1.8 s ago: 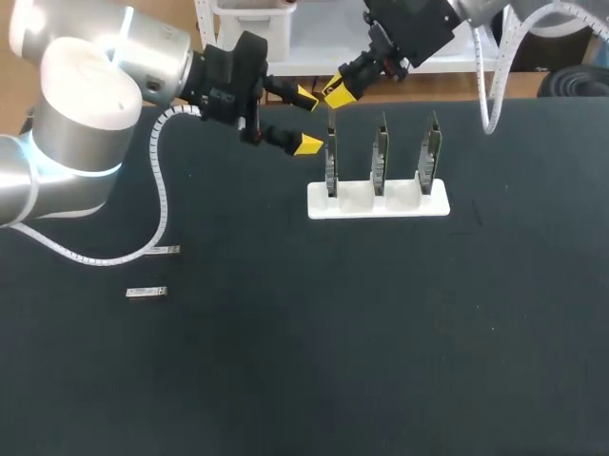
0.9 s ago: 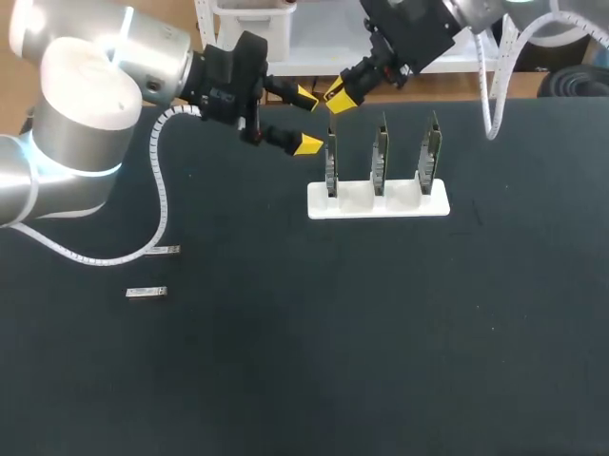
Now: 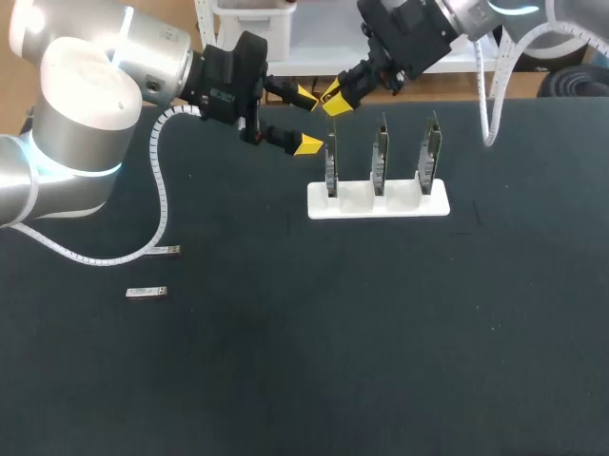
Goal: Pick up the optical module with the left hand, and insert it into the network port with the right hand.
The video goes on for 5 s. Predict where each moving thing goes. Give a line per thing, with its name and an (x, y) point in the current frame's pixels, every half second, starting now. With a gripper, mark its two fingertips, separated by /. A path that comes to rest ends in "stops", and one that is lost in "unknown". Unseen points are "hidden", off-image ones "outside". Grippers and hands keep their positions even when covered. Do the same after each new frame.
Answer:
silver optical module: (331, 117) (332, 120) (333, 122) (332, 131) (331, 137) stops
robot's right gripper: (327, 108)/(326, 103) (329, 111)/(328, 106) (331, 115)/(330, 110) (332, 119)/(330, 101) (357, 117)/(352, 85) (361, 109)/(357, 94) (347, 101)/(347, 100) (332, 105)/(332, 105) (328, 110)/(328, 110) (324, 111)/(324, 111) (325, 115)/(325, 115)

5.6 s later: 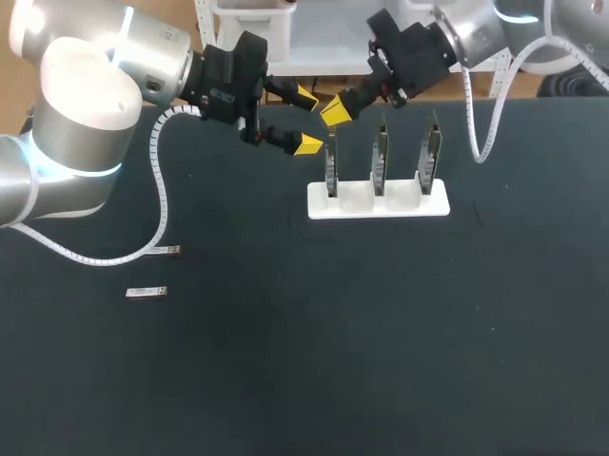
robot's left gripper: (314, 105)/(318, 144) (314, 105)/(318, 144) (314, 105)/(318, 144) (315, 105)/(318, 144) (315, 105)/(318, 144) (315, 105)/(318, 144) (315, 105)/(318, 144) (315, 105)/(318, 144) (315, 105)/(318, 144) (311, 91)/(316, 132) (257, 87)/(254, 135)
robot's right gripper: (324, 119)/(324, 118) (325, 120)/(325, 120) (325, 93)/(325, 93) (366, 86)/(366, 86) (393, 101)/(393, 101) (406, 106)/(406, 106) (409, 111)/(409, 111) (405, 110)/(404, 109) (404, 112)/(401, 106) (409, 122)/(396, 97) (410, 123)/(395, 96)

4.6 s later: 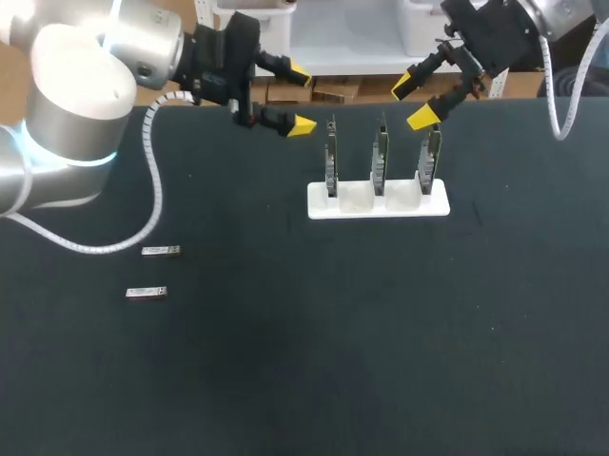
robot's left gripper: (307, 81)/(311, 124) (240, 98)/(237, 145) (166, 155)/(159, 205) (167, 157)/(163, 206) (167, 181)/(160, 233) (152, 202)/(150, 251) (147, 225)/(147, 269) (148, 229)/(148, 270) (149, 229)/(149, 269) (145, 232)/(146, 273) (148, 234)/(148, 277)

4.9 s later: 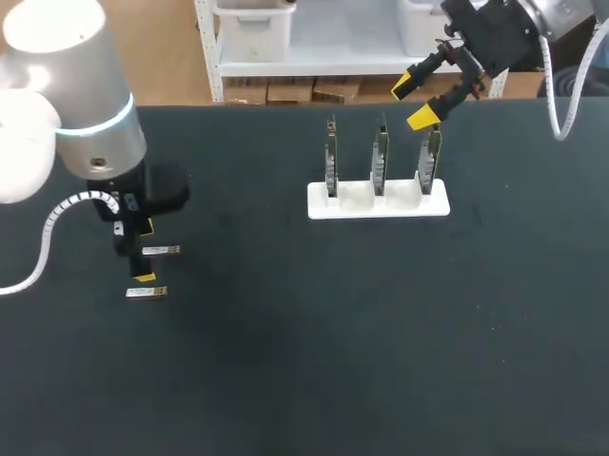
silver optical module: (161, 251) (161, 251) (161, 251) (161, 251) (161, 251) (161, 251) (162, 252) (177, 236) (177, 169) (179, 165) (281, 96)
robot's left gripper: (147, 234)/(147, 277) (153, 233)/(153, 276) (152, 233)/(153, 276) (151, 236)/(152, 279) (150, 238)/(151, 281) (151, 238)/(152, 281) (150, 252)/(150, 266) (164, 238)/(165, 244) (166, 175)/(166, 181) (162, 182)/(163, 188) (273, 106)/(272, 112)

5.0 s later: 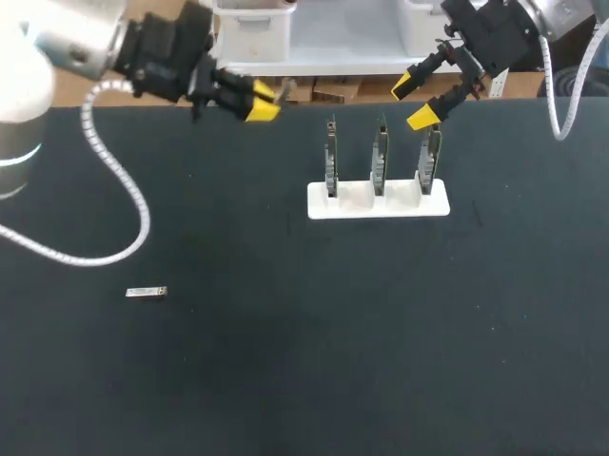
silver optical module: (281, 96) (292, 84) (340, 61) (369, 58) (383, 70) (387, 74) (393, 78) (402, 88) (393, 93) (392, 98) (391, 100)
robot's left gripper: (273, 106)/(272, 112) (287, 91)/(287, 98) (333, 65)/(332, 72) (365, 66)/(365, 71) (375, 80)/(375, 85) (386, 85)/(386, 90) (386, 93)/(387, 97) (399, 101)/(400, 105) (389, 106)/(390, 110) (389, 111)/(389, 115) (389, 113)/(390, 117)

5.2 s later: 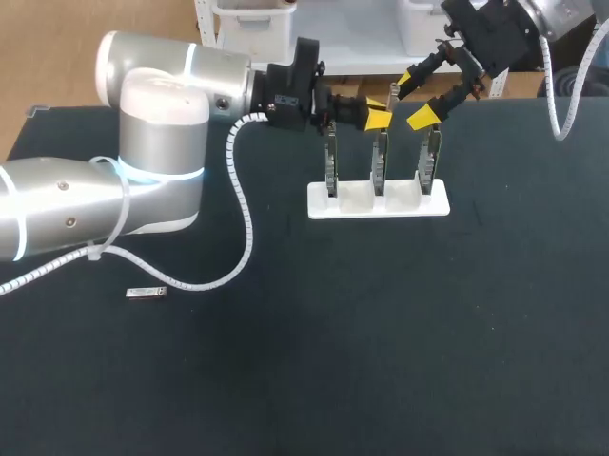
robot's right gripper: (410, 123)/(395, 96) (410, 123)/(395, 96) (410, 123)/(395, 96) (410, 123)/(395, 96) (410, 123)/(395, 96) (410, 123)/(395, 96) (410, 123)/(395, 96) (419, 107)/(406, 78) (407, 106)/(393, 75) (398, 105)/(384, 74) (396, 106)/(384, 75)

